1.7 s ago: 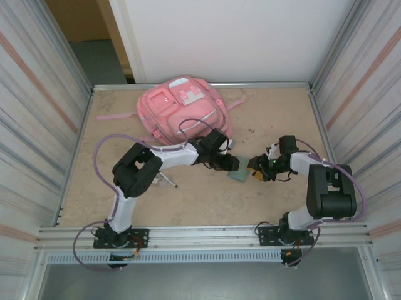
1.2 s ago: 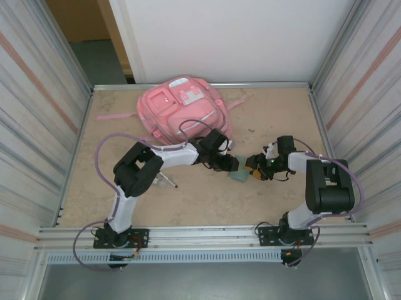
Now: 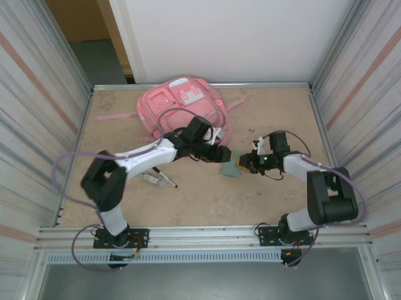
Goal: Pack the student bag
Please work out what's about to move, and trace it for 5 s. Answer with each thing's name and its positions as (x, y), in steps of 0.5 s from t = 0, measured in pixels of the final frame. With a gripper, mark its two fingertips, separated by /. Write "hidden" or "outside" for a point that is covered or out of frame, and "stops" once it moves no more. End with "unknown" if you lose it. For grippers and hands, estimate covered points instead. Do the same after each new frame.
pink backpack: (184, 112) (184, 115) (185, 117) (189, 121) (193, 125) (195, 126) (195, 124) (195, 122) stops
green notebook: (233, 164) (233, 154) (233, 144) (226, 141) (220, 138) (205, 133) hidden hidden hidden hidden hidden
robot's left gripper: (226, 159)/(233, 159) (179, 125)/(191, 131) (191, 128)/(200, 136) (198, 128)/(198, 129) (196, 114)/(197, 114) (198, 106)/(199, 106) (201, 109)/(202, 109) (199, 107)/(200, 107) (199, 110)/(199, 110) (193, 119)/(199, 120) (156, 128)/(165, 125)
robot's right gripper: (236, 165)/(238, 166) (242, 145)/(243, 146) (238, 145)/(239, 146) (233, 145)/(233, 146) (232, 145)/(233, 146) (209, 133)/(210, 134) (202, 119)/(203, 120) (192, 106)/(194, 115) (207, 120)/(210, 130) (226, 136)/(234, 144) (230, 143)/(242, 145)

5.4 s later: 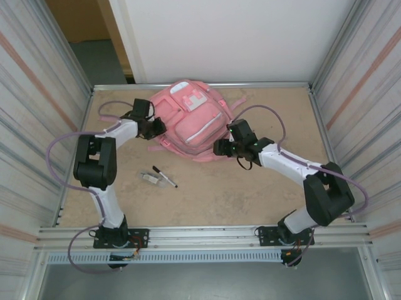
pink backpack: (192, 121) (189, 125) (192, 126) stops
robot's left gripper: (164, 130)/(166, 129) (175, 141)/(175, 141) (179, 145)/(181, 142) (170, 148)/(177, 142) (173, 147)/(177, 144) (176, 143)/(176, 143) (177, 144)/(178, 143) (178, 145)/(178, 145) (177, 146)/(177, 146) (175, 146)/(175, 146) (171, 141)/(171, 141)
robot's right gripper: (216, 148)/(229, 149) (221, 137)/(231, 139) (220, 129)/(233, 130) (192, 162)/(198, 148) (184, 162)/(185, 151) (184, 162)/(185, 152) (184, 156)/(187, 146) (183, 150)/(184, 148) (194, 149)/(194, 149) (205, 156)/(205, 156) (227, 149)/(227, 150)

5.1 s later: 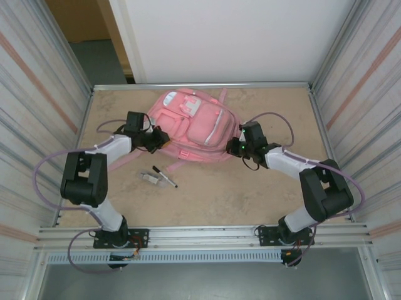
pink backpack: (195, 126) (202, 122) (200, 123) (198, 123) (195, 124) (195, 126) (195, 126) (198, 126) (200, 126) (199, 127) (198, 128)
robot's left gripper: (171, 139)/(171, 139) (168, 123)/(172, 119) (168, 138)/(174, 132) (176, 149)/(182, 144) (171, 146)/(178, 140) (177, 141)/(178, 141) (169, 134)/(169, 134) (165, 124)/(168, 120) (164, 144)/(171, 136) (167, 148)/(174, 140) (165, 150)/(173, 141)
robot's right gripper: (228, 147)/(228, 147) (219, 142)/(219, 142) (202, 136)/(202, 136) (191, 142)/(191, 142) (188, 143)/(189, 143) (186, 146)/(186, 146) (206, 143)/(206, 142) (215, 139)/(215, 139) (193, 143)/(193, 143) (184, 146)/(184, 146) (181, 149)/(181, 149)

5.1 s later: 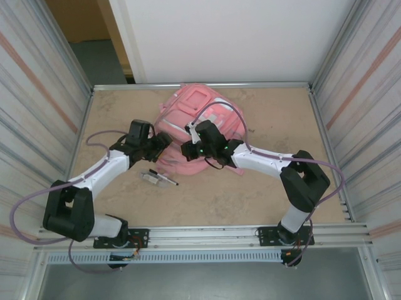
pink backpack: (198, 129) (195, 133) (195, 134) (199, 131) (206, 131) (214, 131) stops
robot's left gripper: (164, 150)/(172, 141) (165, 148)/(170, 141) (165, 145)/(165, 145) (170, 143)/(170, 143) (180, 145)/(180, 145) (183, 153)/(191, 149) (177, 138)/(186, 133) (184, 137)/(185, 137) (186, 134)/(186, 134) stops
robot's right gripper: (181, 149)/(181, 149) (176, 153)/(176, 153) (180, 154)/(180, 154) (214, 146)/(214, 146) (232, 138)/(233, 138) (245, 130)/(267, 131) (247, 126)/(269, 130) (226, 146)/(239, 144) (217, 151)/(226, 143) (214, 155)/(224, 146) (217, 154)/(221, 149)

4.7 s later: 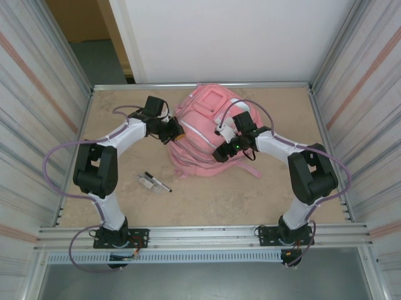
robot's left gripper: (186, 134)/(186, 134) (186, 133)/(186, 133) (186, 138)/(186, 137) (186, 142)/(189, 139) (196, 147)/(203, 146) (201, 159)/(208, 159) (203, 164)/(209, 165) (205, 164)/(209, 164) (205, 157)/(205, 157) stops
robot's right gripper: (214, 156)/(224, 146) (218, 153)/(219, 152) (210, 161)/(210, 161) (198, 170)/(203, 167) (217, 158)/(226, 152) (237, 138)/(249, 133) (233, 143)/(247, 137) (232, 143)/(246, 137) (237, 143)/(251, 137) (209, 161)/(213, 146) (208, 152)/(208, 148)

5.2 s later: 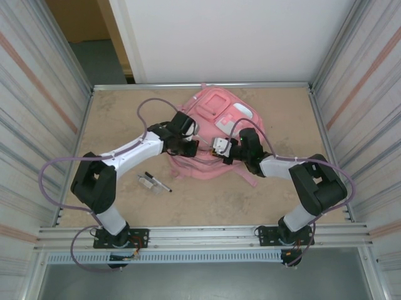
pink backpack: (216, 133) (217, 134) (228, 139) (229, 140) (235, 144) (238, 146) (237, 147) (234, 145) (227, 142) stops
robot's left gripper: (195, 151)/(195, 151) (189, 142)/(189, 142) (210, 152)/(210, 152) (200, 150)/(200, 150) (206, 151)/(206, 151) (212, 157)/(212, 157) (209, 152)/(209, 152) (197, 145)/(197, 145) (193, 142)/(193, 142) (182, 132)/(191, 134) (131, 147)/(148, 140)
robot's right gripper: (211, 149)/(212, 147) (218, 151)/(222, 139) (210, 157)/(215, 144) (214, 153)/(215, 152) (211, 161)/(214, 151) (215, 157)/(215, 156) (216, 159)/(216, 158) (209, 167)/(212, 151) (225, 133)/(243, 126) (212, 153)/(231, 148) (160, 180)/(171, 170)

